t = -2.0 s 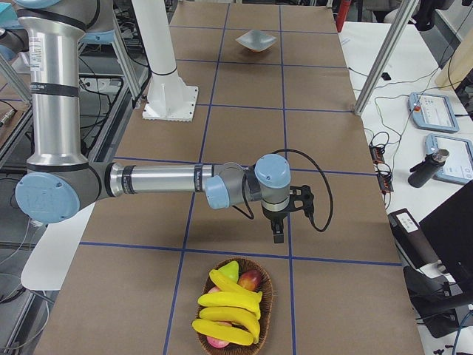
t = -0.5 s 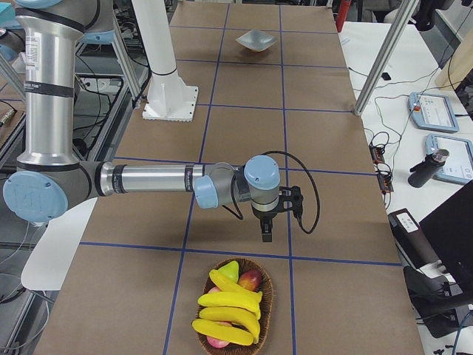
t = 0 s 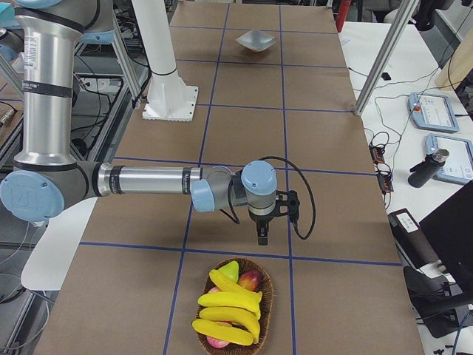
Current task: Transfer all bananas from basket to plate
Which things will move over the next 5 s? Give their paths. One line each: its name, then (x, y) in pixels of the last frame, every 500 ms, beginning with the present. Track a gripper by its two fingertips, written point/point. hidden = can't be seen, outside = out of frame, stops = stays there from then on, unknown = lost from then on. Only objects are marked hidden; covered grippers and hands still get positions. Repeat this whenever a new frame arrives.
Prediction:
yellow banana: (231, 300) (231, 300) (231, 300) (231, 300) (231, 300) (231, 300) (230, 300) (230, 300) (233, 298) (238, 292) (245, 276)
robot's right gripper: (263, 214)/(263, 239) (256, 239)/(256, 266) (253, 249)/(253, 277) (250, 260)/(250, 289) (247, 271)/(247, 299) (243, 282)/(242, 308) (239, 287)/(238, 311) (237, 294)/(236, 308) (240, 292)/(239, 304) (244, 287)/(244, 299) (251, 269)/(251, 281)

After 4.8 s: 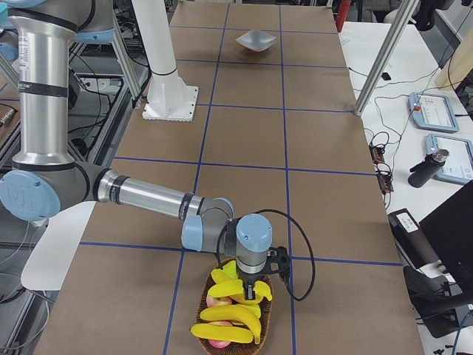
yellow banana: (240, 288) (250, 262) (270, 225) (282, 184) (286, 141) (282, 110) (274, 91) (267, 75) (259, 62) (254, 52) (251, 43)
robot's left gripper: outside outside outside/(264, 1) (272, 4)/(271, 7) (276, 10)/(276, 13) (276, 24)/(278, 24) (273, 35)/(272, 34) (265, 40)/(265, 36) (258, 43)/(256, 36) (251, 44)/(250, 34) (242, 44)/(242, 31)
robot's right gripper: (247, 280)/(248, 292) (257, 255)/(258, 266) (279, 218)/(279, 229) (293, 177)/(292, 186) (293, 135)/(292, 143) (285, 105)/(284, 113) (277, 85)/(277, 93) (271, 70)/(270, 78) (260, 58)/(259, 66) (256, 46)/(255, 54) (254, 37)/(253, 45)

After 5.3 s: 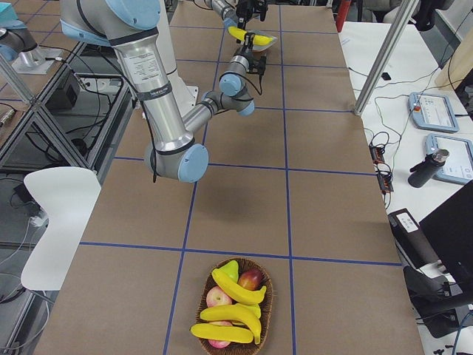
yellow banana: (250, 38) (248, 37) (247, 37) (246, 37) (245, 37) (245, 37) (255, 30) (264, 22) (265, 20) (265, 18) (264, 22)
robot's left gripper: (239, 43)/(240, 30) (237, 42)/(239, 28) (235, 43)/(236, 30) (233, 43)/(234, 32) (232, 41)/(232, 35) (232, 41)/(233, 35) (243, 37)/(243, 32) (256, 28)/(257, 24) (257, 25)/(258, 23) (256, 24)/(257, 24) (255, 27)/(256, 28)
robot's right gripper: (253, 34)/(253, 42) (251, 36)/(251, 44) (250, 33)/(250, 40) (249, 33)/(249, 40) (250, 33)/(250, 40) (250, 32)/(250, 49) (253, 55)/(254, 73) (262, 91)/(264, 110) (277, 108)/(278, 127) (292, 124)/(294, 144) (301, 137)/(304, 157)

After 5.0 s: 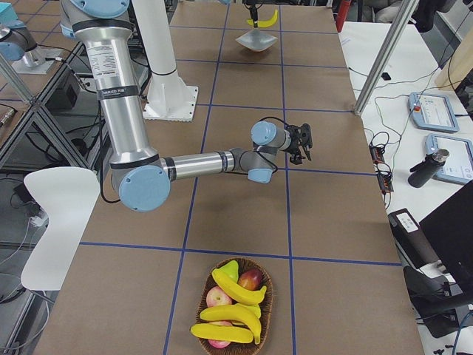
yellow banana: (264, 22) (262, 30) (261, 34) (261, 38) (259, 39) stops
robot's left gripper: (255, 27)/(256, 28) (252, 33)/(253, 35) (252, 38)/(253, 40) (251, 40)/(252, 42) (250, 37)/(252, 42) (253, 30)/(255, 34) (257, 27)/(258, 30) (258, 26)/(260, 29) stops
robot's right gripper: (301, 137)/(304, 157) (301, 137)/(304, 157) (301, 137)/(304, 157) (301, 137)/(303, 157) (302, 138)/(304, 158) (309, 153)/(312, 175) (283, 201)/(284, 226) (259, 237)/(259, 263) (248, 257)/(247, 283) (239, 264)/(236, 290) (231, 270)/(227, 295)

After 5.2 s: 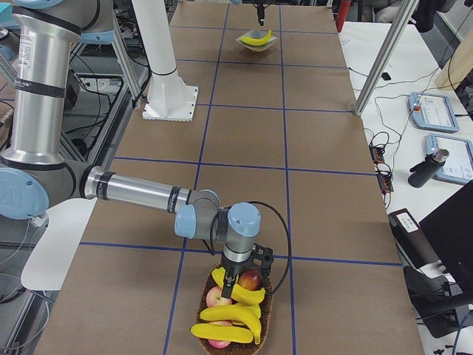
yellow banana: (236, 289) (236, 289) (236, 289) (236, 289) (236, 288) (236, 282) (252, 264) (267, 239) (285, 186) (289, 146) (282, 117)
robot's left gripper: (260, 24)/(262, 27) (261, 24)/(262, 26) (261, 23)/(262, 25) (261, 22)/(262, 25) (261, 22)/(262, 25) (261, 22)/(262, 25) (261, 22)/(262, 24) (264, 23)/(266, 25) (276, 26)/(281, 26) (282, 39)/(288, 37) (280, 53)/(285, 47)
robot's right gripper: (232, 269)/(226, 294) (233, 269)/(224, 293) (237, 268)/(228, 291) (234, 271)/(225, 294) (232, 274)/(225, 292) (230, 277)/(226, 286) (238, 267)/(235, 276) (262, 238)/(260, 248) (283, 186)/(282, 194) (283, 138)/(283, 145) (274, 104)/(274, 110)

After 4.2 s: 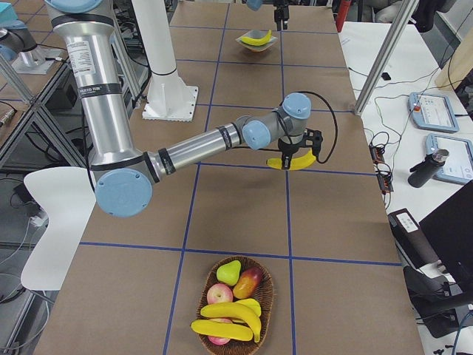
yellow banana: (293, 162) (286, 133) (279, 104) (273, 82) (270, 78) (268, 74) (266, 71) (264, 71) stops
robot's left gripper: (280, 31)/(285, 30) (282, 47)/(288, 42) (277, 58)/(281, 50) (271, 67)/(274, 58) (272, 70)/(275, 61) (274, 72)/(277, 62) (274, 72)/(277, 63) (275, 72)/(278, 64) (275, 73)/(278, 65) stops
robot's right gripper: (285, 162)/(284, 169) (280, 121)/(280, 127) (271, 95)/(270, 101) (267, 80)/(265, 86) (265, 76)/(263, 82) (262, 71)/(260, 77) (260, 69)/(259, 76) (258, 69)/(257, 75) stops

